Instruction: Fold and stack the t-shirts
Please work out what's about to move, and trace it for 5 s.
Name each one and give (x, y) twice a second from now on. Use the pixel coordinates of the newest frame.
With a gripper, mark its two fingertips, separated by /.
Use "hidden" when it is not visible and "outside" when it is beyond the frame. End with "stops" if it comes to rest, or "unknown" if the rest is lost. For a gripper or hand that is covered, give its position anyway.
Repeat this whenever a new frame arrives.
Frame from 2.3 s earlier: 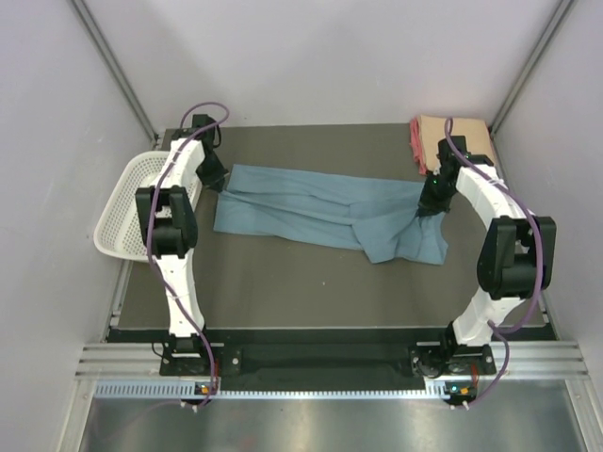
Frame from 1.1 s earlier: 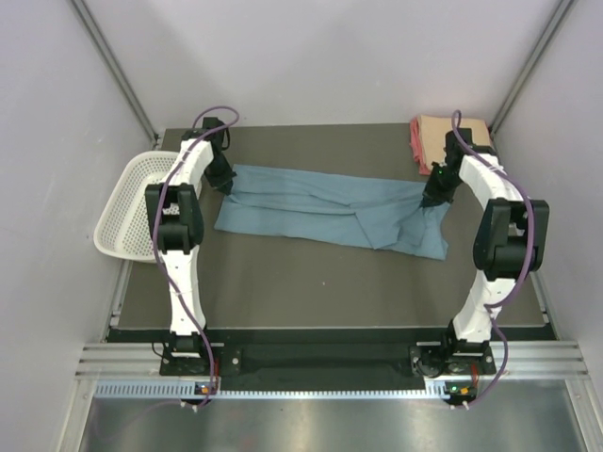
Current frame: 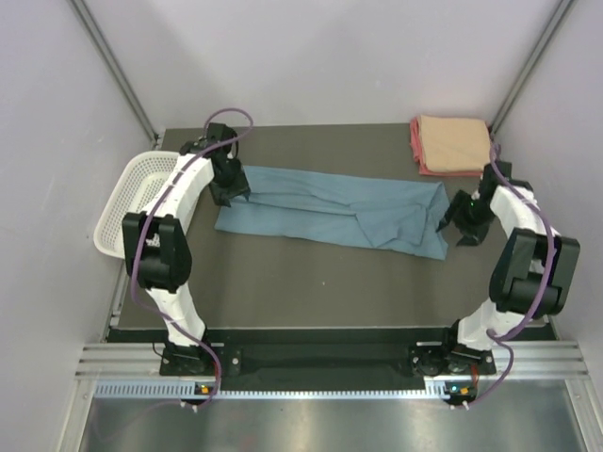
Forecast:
blue t-shirt: (334, 210) (334, 210) (334, 210) (334, 210) (335, 211) (338, 224) (337, 230) stops
robot's left gripper: (230, 206)/(246, 200) (234, 226)/(249, 217) (227, 230)/(243, 221) (218, 237)/(234, 227) (224, 231)/(228, 229) (222, 242)/(222, 242) (208, 255)/(221, 248) (222, 227)/(233, 222) (223, 226)/(233, 222) (225, 225)/(235, 221) (231, 225)/(241, 222)
robot's right gripper: (438, 231)/(457, 243) (434, 249)/(450, 262) (441, 254)/(443, 256) (442, 256)/(442, 256) (442, 257)/(442, 257) (449, 267)/(449, 267) (447, 249)/(466, 258) (385, 256)/(399, 265) (382, 237)/(383, 237) (374, 182)/(390, 188) (380, 230)/(395, 236)

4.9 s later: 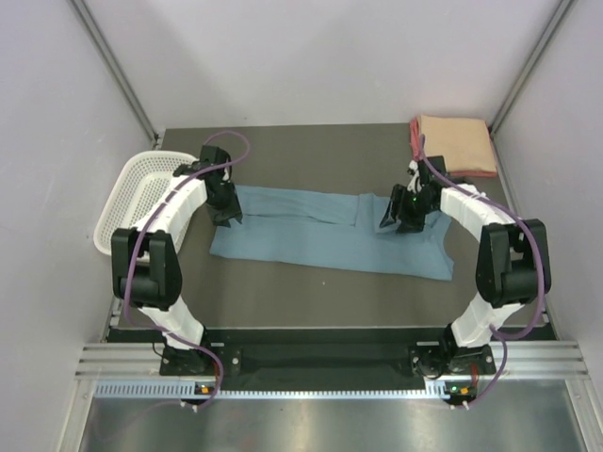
robot's right gripper: (381, 226)/(396, 231) (390, 213)/(405, 222) (410, 188)/(425, 196) (370, 220)/(383, 217) (374, 231)/(384, 226) (388, 226)/(389, 225) (409, 186)/(409, 186) (422, 200)/(436, 198) (406, 197)/(420, 198) (409, 195)/(421, 197) (414, 188)/(425, 190)

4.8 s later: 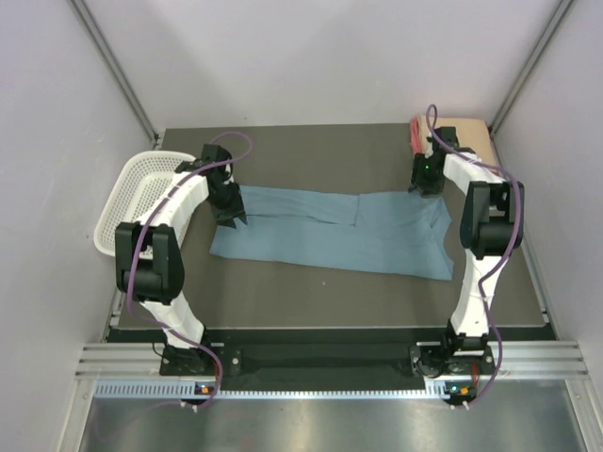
robot's left gripper: (236, 226)/(246, 223) (237, 227)/(247, 223) (238, 226)/(247, 223) (239, 226)/(248, 223) (239, 227)/(249, 223) (240, 231)/(250, 227) (241, 231)/(250, 227) (241, 231)/(250, 227) (241, 231)/(250, 227) (259, 224)/(270, 221) (338, 224)/(349, 223)
robot's right gripper: (411, 190)/(423, 193) (413, 187)/(422, 189) (415, 191)/(420, 192) (412, 193)/(412, 193) (416, 199)/(416, 199) (412, 219)/(412, 219) (419, 235)/(419, 235) (422, 256)/(422, 256) (424, 253)/(424, 253) (409, 237)/(422, 239) (420, 231)/(435, 237)

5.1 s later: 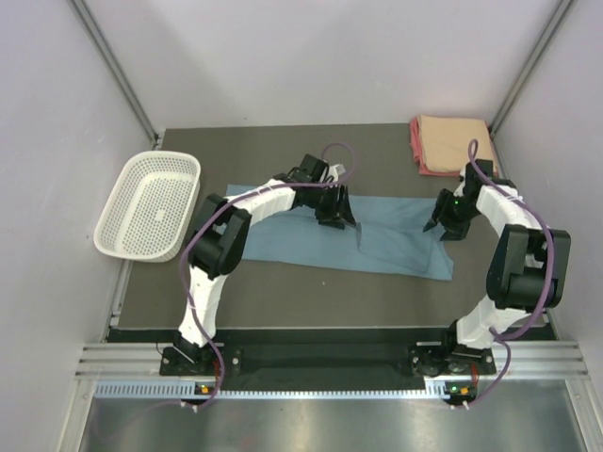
robot's left gripper: (345, 227)/(356, 225) (356, 225)/(364, 221) (359, 227)/(368, 221) (363, 225)/(363, 225) (353, 232)/(363, 227) (347, 244)/(358, 240) (359, 245)/(368, 243) (366, 245)/(367, 245) (359, 252)/(360, 251) (354, 255)/(360, 253) (320, 232)/(331, 231)
robot's right gripper: (426, 231)/(441, 239) (423, 228)/(434, 236) (424, 226)/(431, 230) (428, 229)/(429, 229) (433, 229)/(436, 231) (430, 223)/(440, 228) (420, 254)/(426, 258) (420, 258)/(427, 263) (424, 267)/(425, 268) (429, 268)/(430, 269) (429, 245)/(445, 254)

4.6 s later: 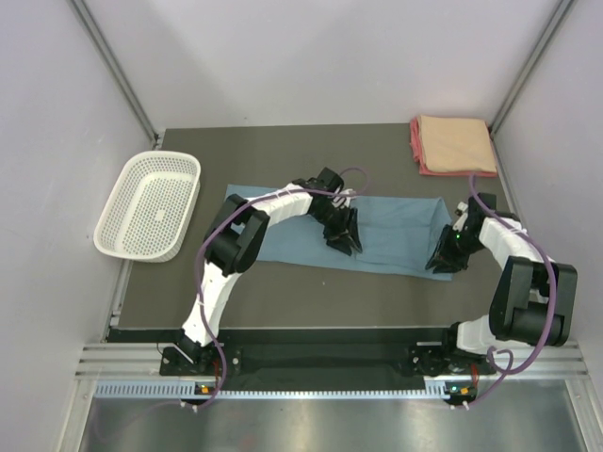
blue t-shirt: (335, 232) (335, 232) (335, 232) (335, 232) (335, 232) (335, 232) (335, 232) (335, 232) (334, 230) (332, 224) (326, 225)
robot's left gripper: (351, 253)/(361, 250) (284, 214)/(297, 210) (242, 236)/(254, 232) (241, 218)/(256, 214) (238, 215)/(255, 211) (223, 232)/(246, 225) (209, 259)/(230, 249) (214, 256)/(225, 250) (221, 253)/(221, 253) (229, 272)/(229, 272) (264, 302)/(264, 302)
robot's right gripper: (428, 267)/(434, 270) (428, 240)/(446, 250) (432, 236)/(452, 251) (439, 215)/(458, 229) (436, 188)/(455, 200) (428, 196)/(443, 204) (426, 196)/(436, 201) (428, 198)/(434, 201) (419, 196)/(420, 196) (393, 151)/(394, 151) (363, 142)/(364, 142)

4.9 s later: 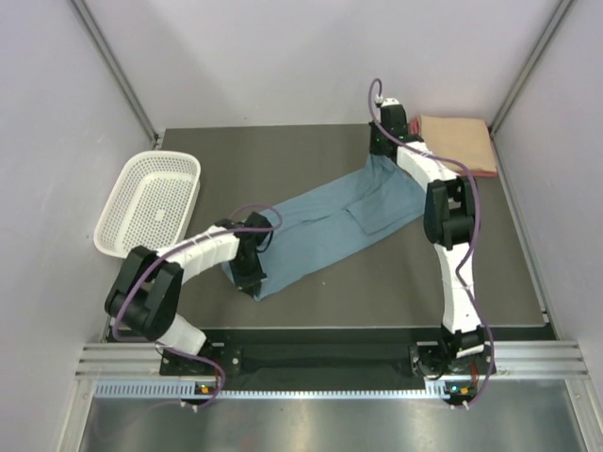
blue t-shirt: (327, 223) (320, 231) stops
robot's left gripper: (254, 295)/(254, 295) (285, 321)/(285, 321) (293, 279)/(318, 276) (287, 187)/(313, 187) (237, 234)/(260, 231) (213, 244)/(237, 238) (185, 242)/(206, 228) (191, 236)/(211, 223) stops
robot's right gripper: (371, 147)/(371, 147) (335, 133)/(335, 133) (324, 136)/(350, 133) (371, 141)/(402, 146) (333, 248)/(359, 251) (296, 228)/(324, 222) (273, 262)/(300, 246) (273, 269)/(298, 251) (264, 263)/(290, 246) (267, 268)/(293, 251) (278, 277)/(301, 257)

